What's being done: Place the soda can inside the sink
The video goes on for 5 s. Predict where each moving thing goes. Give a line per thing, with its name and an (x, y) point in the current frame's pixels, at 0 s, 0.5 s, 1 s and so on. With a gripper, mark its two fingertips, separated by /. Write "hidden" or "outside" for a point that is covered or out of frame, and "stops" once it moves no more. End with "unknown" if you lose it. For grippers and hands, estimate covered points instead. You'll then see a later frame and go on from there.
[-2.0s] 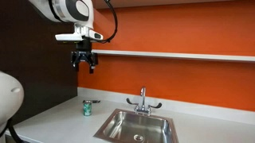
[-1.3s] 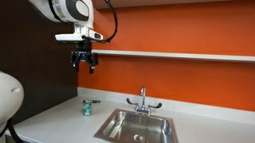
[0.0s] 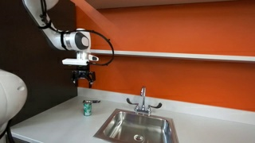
gripper: (91, 87)/(78, 87) (93, 95)/(81, 94) (94, 99)/(82, 98) (91, 101)/(79, 101) (91, 103)/(79, 103) (91, 104)/(80, 104) (93, 105)/(81, 104) (95, 105)/(84, 104) (95, 105)/(84, 105) (95, 106)/(84, 105) (93, 107)/(85, 106)

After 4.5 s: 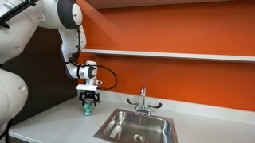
green soda can: (88, 108) (88, 107) (89, 107) (89, 105) (90, 103) (93, 102) (98, 104) (104, 106) (111, 110) (116, 114) (121, 119)
gripper: (95, 106)/(84, 105) (93, 107)/(86, 106) (93, 107)/(86, 106) (94, 104)/(86, 104) (94, 102)/(87, 102) (98, 101)/(90, 101) (103, 103)/(96, 102) (108, 106)/(101, 105) (115, 110)/(108, 108) (122, 113)/(115, 111) (126, 119)/(119, 116)

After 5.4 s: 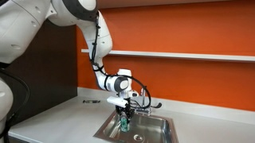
green soda can: (125, 123) (126, 127) (124, 130) stops
gripper: (128, 123)/(121, 120) (129, 127)/(123, 124) (127, 130)/(120, 127) (126, 132)/(120, 129) (127, 132)/(119, 128) (128, 131)/(119, 126) (130, 126)/(120, 122) (129, 120)/(120, 116) (127, 117)/(116, 114) (122, 118)/(111, 114) (116, 120)/(105, 116)

